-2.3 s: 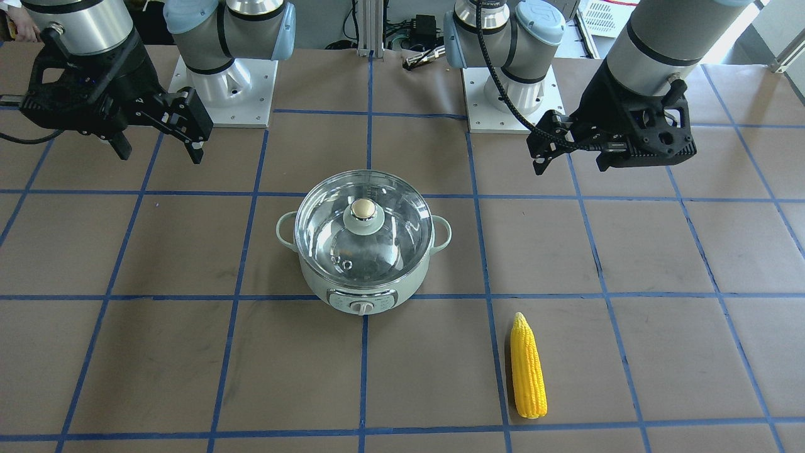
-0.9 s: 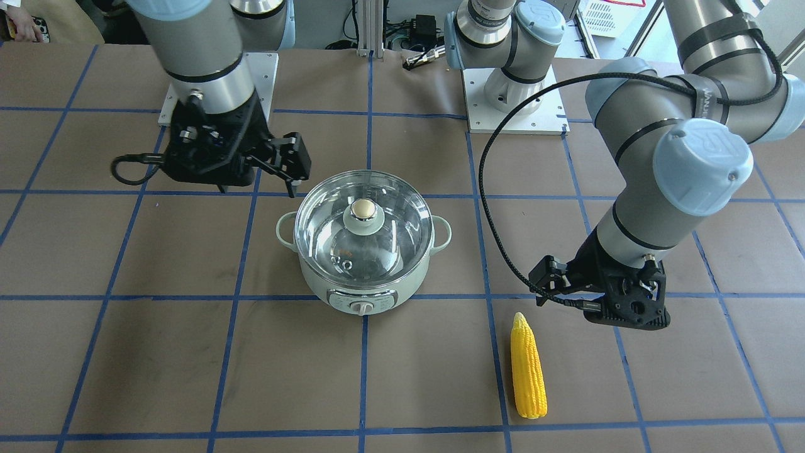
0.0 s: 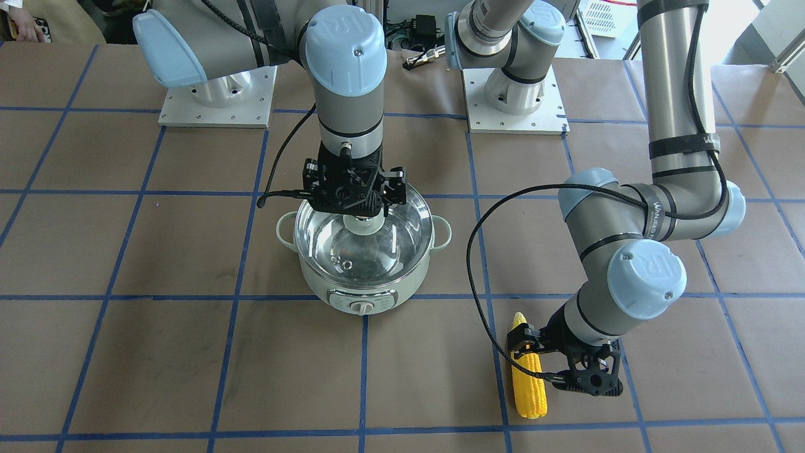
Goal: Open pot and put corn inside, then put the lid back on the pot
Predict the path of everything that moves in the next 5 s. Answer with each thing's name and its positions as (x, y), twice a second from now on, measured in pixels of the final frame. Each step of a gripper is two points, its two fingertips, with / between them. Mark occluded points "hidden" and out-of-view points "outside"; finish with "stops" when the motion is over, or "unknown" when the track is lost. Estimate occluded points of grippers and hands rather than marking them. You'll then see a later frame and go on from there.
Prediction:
glass pot lid: (364, 226) (364, 226) (364, 226) (364, 226) (364, 226) (364, 226) (364, 227) (364, 228) (364, 229) (363, 230) (286, 232)
yellow corn cob: (527, 366) (527, 366) (531, 363) (537, 358) (548, 341) (561, 317) (567, 307) (567, 306) (567, 305) (567, 304) (526, 279)
robot's left gripper: (567, 363)/(518, 357) (555, 372)/(508, 366) (540, 372)/(509, 371) (539, 369)/(518, 370) (552, 349)/(531, 349) (556, 319)/(544, 319) (552, 315)/(547, 315) (553, 315)/(548, 315) (553, 316)/(549, 316) (552, 314)/(548, 314) (531, 294)/(526, 294)
robot's right gripper: (384, 215)/(330, 209) (384, 227)/(336, 221) (381, 229)/(339, 224) (380, 229)/(343, 225) (378, 232)/(343, 228) (378, 229)/(343, 225) (378, 222)/(343, 217) (381, 220)/(348, 215) (377, 220)/(350, 215) (378, 217)/(350, 213) (346, 204)/(315, 200)

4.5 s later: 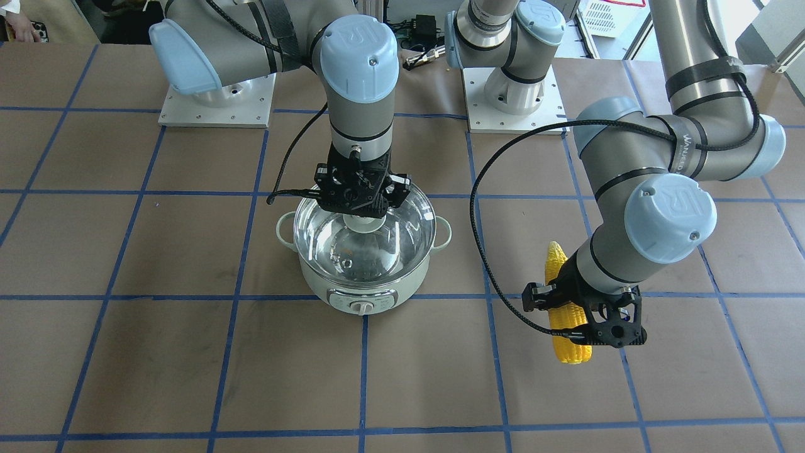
glass pot lid: (364, 230) (287, 232) (211, 233) (169, 237) (169, 237) (169, 228) (172, 208) (175, 195) (191, 191) (253, 199) (314, 208)
yellow corn cob: (567, 305) (526, 279) (484, 254) (420, 230) (392, 223) (372, 223) (364, 232) (362, 238) stops
robot's left gripper: (552, 314)/(548, 314) (531, 294)/(526, 294) (477, 268)/(472, 268) (414, 244)/(409, 244) (381, 228)/(377, 228) (373, 228)/(368, 227) (369, 237)/(362, 237) (389, 231)/(346, 229) (416, 220)/(364, 219) (516, 241)/(458, 239) (582, 245)/(520, 248)
robot's right gripper: (378, 217)/(350, 213) (346, 204)/(315, 200) (222, 212)/(186, 210) (175, 216)/(138, 215) (175, 216)/(138, 215) (175, 215)/(138, 215) (179, 182)/(143, 182) (184, 171)/(148, 170) (185, 167)/(150, 165) (239, 170)/(205, 167) (325, 188)/(293, 184)

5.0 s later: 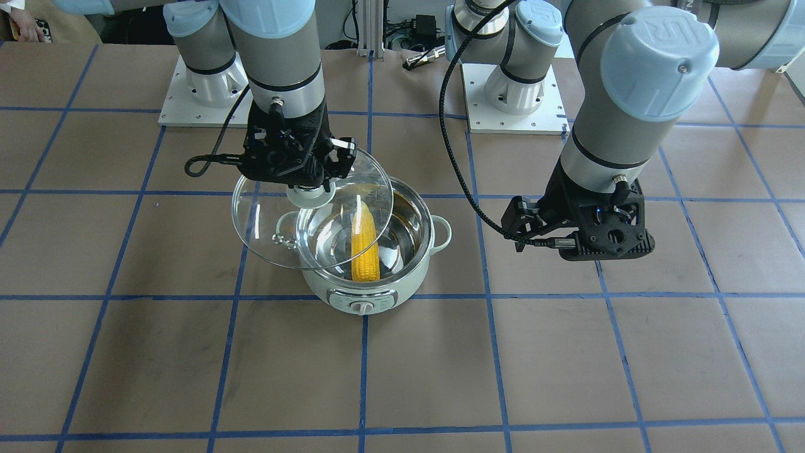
glass pot lid: (313, 208) (346, 218) (362, 224) stops
robot's left gripper: (581, 245)/(520, 248) (588, 225)/(524, 228) (586, 197)/(522, 199) (561, 199)/(500, 198) (557, 201)/(497, 200) stops
robot's right gripper: (323, 188)/(291, 184) (362, 201)/(333, 197) (379, 211)/(350, 207) (381, 213)/(354, 209) (383, 212)/(356, 209) (381, 215)/(353, 212) (381, 217)/(353, 214) stops

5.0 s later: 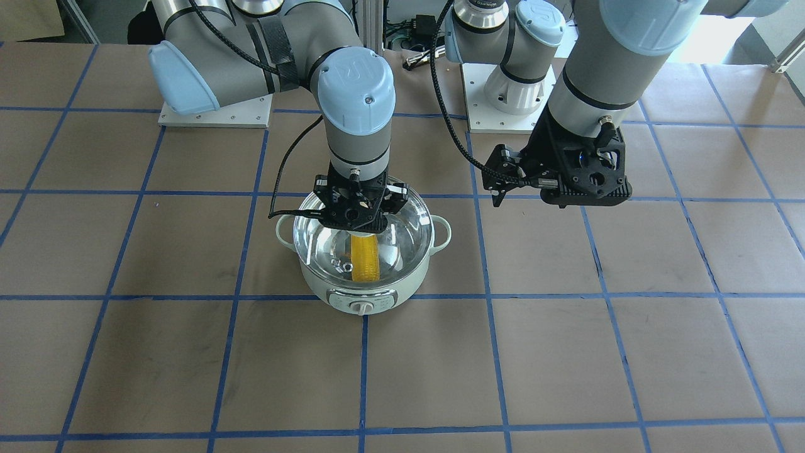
robot's right gripper: (376, 220)/(348, 217) (375, 220)/(348, 216) (375, 219)/(348, 215) (375, 220)/(348, 216) (376, 219)/(349, 215) (377, 218)/(349, 214) (376, 219)/(349, 215) (376, 220)/(349, 216) (380, 221)/(345, 216) (375, 217)/(321, 208) (284, 212)/(222, 205)

